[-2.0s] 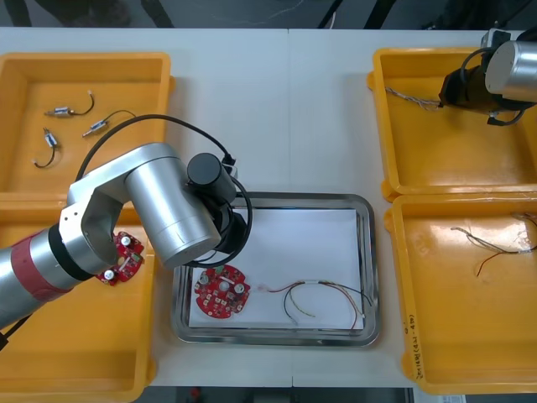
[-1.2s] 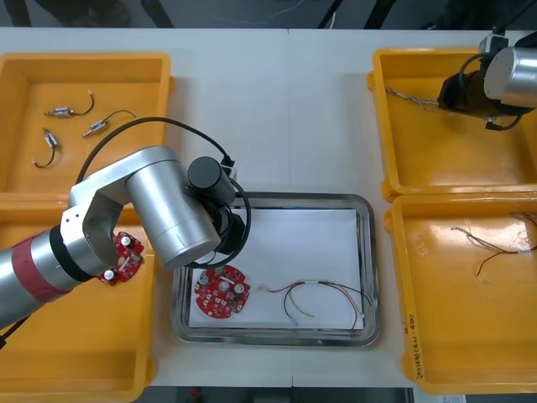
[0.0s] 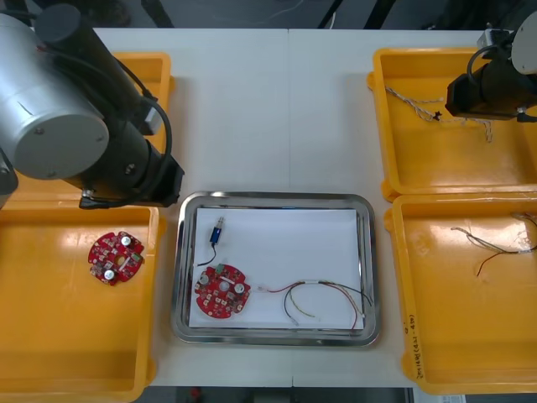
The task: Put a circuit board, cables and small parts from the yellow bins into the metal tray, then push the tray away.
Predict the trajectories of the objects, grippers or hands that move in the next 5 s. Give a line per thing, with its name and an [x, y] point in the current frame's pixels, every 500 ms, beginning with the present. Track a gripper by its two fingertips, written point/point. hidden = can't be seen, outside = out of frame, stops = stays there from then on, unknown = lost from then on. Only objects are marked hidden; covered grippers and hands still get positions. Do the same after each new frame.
white twisted cable: [457, 122] [460, 133] [461, 142] [458, 146] stops
robot's left gripper: [174, 199]/[143, 198] [125, 171]/[96, 166] [84, 154]/[54, 153] [64, 141]/[34, 140] [65, 135]/[37, 136] [63, 135]/[37, 138] [66, 135]/[41, 136] [69, 143]/[45, 144] [67, 146]/[47, 146] [62, 146]/[54, 146] [67, 143]/[59, 143]
robot's right gripper: [459, 114]/[459, 114] [465, 125]/[466, 125] [455, 135]/[455, 135] [444, 136]/[462, 140] [455, 131]/[481, 139] [454, 108]/[477, 120] [457, 120]/[478, 135] [461, 129]/[482, 144] [459, 133]/[478, 149] [451, 140]/[469, 157] [451, 139]/[468, 157]

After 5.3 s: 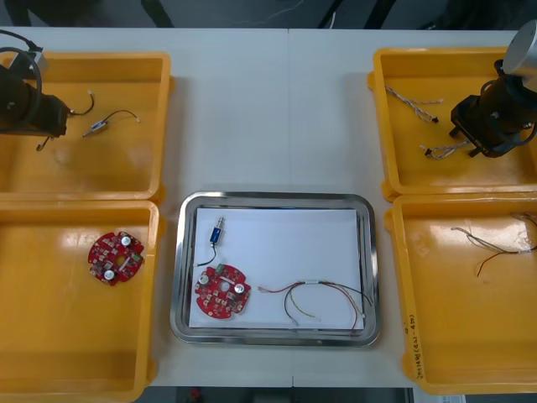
small solenoid with black wire: [49, 130] [64, 140] [81, 148] [100, 153] [120, 165] stops
white twisted cable: [456, 148] [455, 148] [458, 141] [484, 106] [511, 96] [511, 126] [479, 138] [459, 157] [403, 185] [352, 203] [332, 220]
robot's left gripper: [64, 133]/[56, 133] [69, 139]/[60, 137] [94, 147]/[84, 148] [114, 152]/[104, 153] [133, 162]/[123, 163] stops
robot's right gripper: [451, 139]/[468, 156] [454, 146]/[455, 147] [460, 138]/[460, 138] [495, 102]/[495, 102] [521, 85]/[522, 85] [520, 109]/[521, 110] [477, 121]/[478, 121] [460, 156]/[460, 156] [398, 191]/[398, 191] [352, 203]/[352, 202] [328, 216]/[328, 215]

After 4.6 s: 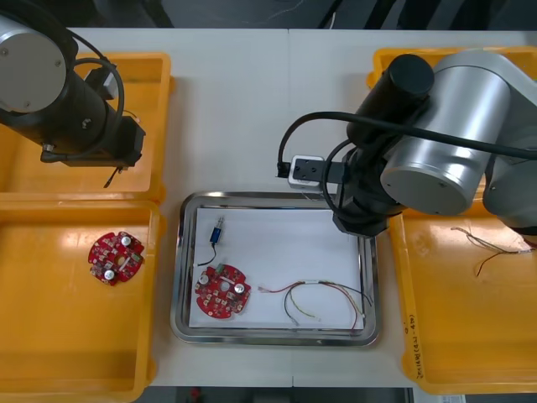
small solenoid with black wire: [117, 166] [117, 165] [117, 165] [117, 165] [117, 165] [117, 165] [119, 165] [135, 165] [173, 170] [196, 188] [218, 207]
white twisted cable: [342, 207] [329, 223] [321, 229] [314, 234] [310, 236] stops
robot's left gripper: [130, 164]/[121, 164] [130, 163]/[120, 164] [130, 163]/[120, 164] [130, 163]/[120, 164] [129, 163]/[120, 164] [129, 163]/[120, 163] [130, 163]/[120, 164] [143, 161]/[133, 161] [189, 166]/[179, 166] [223, 186]/[213, 185] [243, 209]/[234, 207]
robot's right gripper: [344, 205]/[344, 205] [325, 221]/[325, 220] [306, 224]/[306, 223] [307, 238]/[307, 237] [309, 246]/[310, 219] [323, 237]/[326, 209] [329, 181]/[339, 151] [401, 143]/[422, 118] [467, 146]/[499, 132] [504, 171]/outside [516, 198]/outside

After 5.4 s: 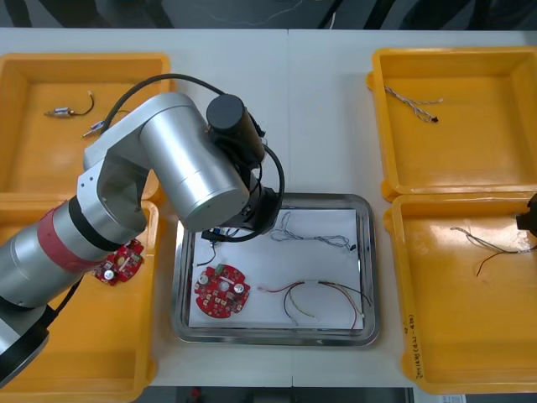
small solenoid with black wire: [236, 222] hidden hidden hidden [234, 240] stops
robot's left gripper: [256, 218]/[247, 216] [245, 235]/[236, 232] [245, 241]/[237, 238] [254, 241]/[229, 234] [259, 242]/[233, 235] [234, 221]/[205, 218] [179, 183]/[149, 185] [127, 164]/[97, 165] [89, 183]/[59, 184] [32, 205]/outside [12, 218]/outside
robot's right gripper: [519, 224]/outside [518, 231]/outside [516, 232]/outside [515, 232]/outside [515, 232]/outside [514, 232]/outside [513, 232]/outside [483, 237]/[515, 233] [426, 227]/[452, 216] [358, 248]/[379, 224] [338, 280]/[352, 251]

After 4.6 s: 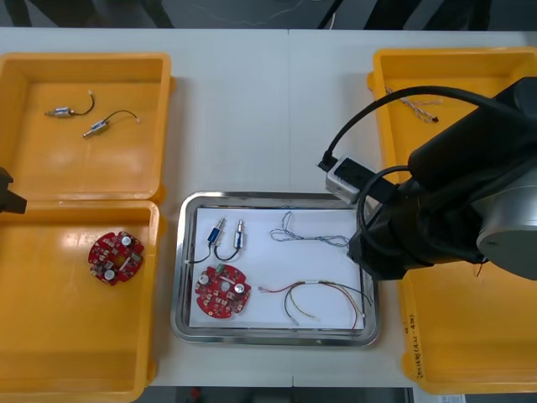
robot's left gripper: [23, 209]/outside [12, 219]/outside stops
robot's right gripper: [353, 255]/[372, 230] [333, 284]/[346, 253] [298, 292]/[303, 260] [281, 321]/[281, 289] [276, 344]/[274, 312] [269, 347]/[267, 316] [271, 344]/[268, 313] [271, 346]/[269, 315] [269, 342]/[267, 311] [272, 330]/[272, 298] [272, 345]/[271, 312]

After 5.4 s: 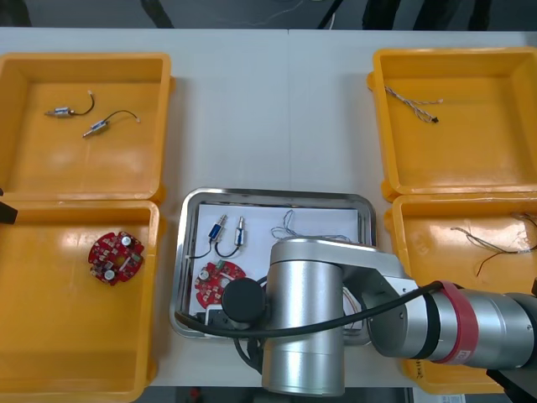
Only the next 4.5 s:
metal tray: [274, 267] [274, 267] [274, 267] [274, 267] [274, 267] [274, 264] [274, 260] [275, 253] [278, 230] [276, 203]
red circuit board: [222, 287] [222, 287] [222, 287] [222, 287] [222, 287] [222, 284] [222, 281] [223, 276] [226, 255] [224, 227]
multicoloured wire harness: [315, 299] [315, 299] [315, 299] [315, 299] [315, 299] [315, 296] [315, 292] [316, 284] [319, 259] [318, 229]
small solenoid with black wire: [211, 236] [211, 236] [211, 236] [211, 236] [211, 236] [211, 233] [211, 230] [212, 225] [212, 207] [210, 181]
small solenoid with black wire: [235, 238] [235, 238] [235, 238] [235, 238] [235, 238] [235, 235] [234, 232] [234, 227] [234, 207] [232, 182]
white twisted cable: [310, 233] [310, 233] [310, 233] [310, 233] [310, 233] [309, 230] [308, 227] [308, 221] [307, 198] [304, 172]
robot's right gripper: [276, 345]/[277, 312] [275, 356]/[277, 324] [264, 354]/[265, 323] [265, 349]/[267, 319] [270, 345]/[272, 314] [272, 344]/[274, 314] [272, 334]/[273, 325] [274, 329]/[274, 320] [280, 301]/[280, 293] [277, 266]/[277, 259]

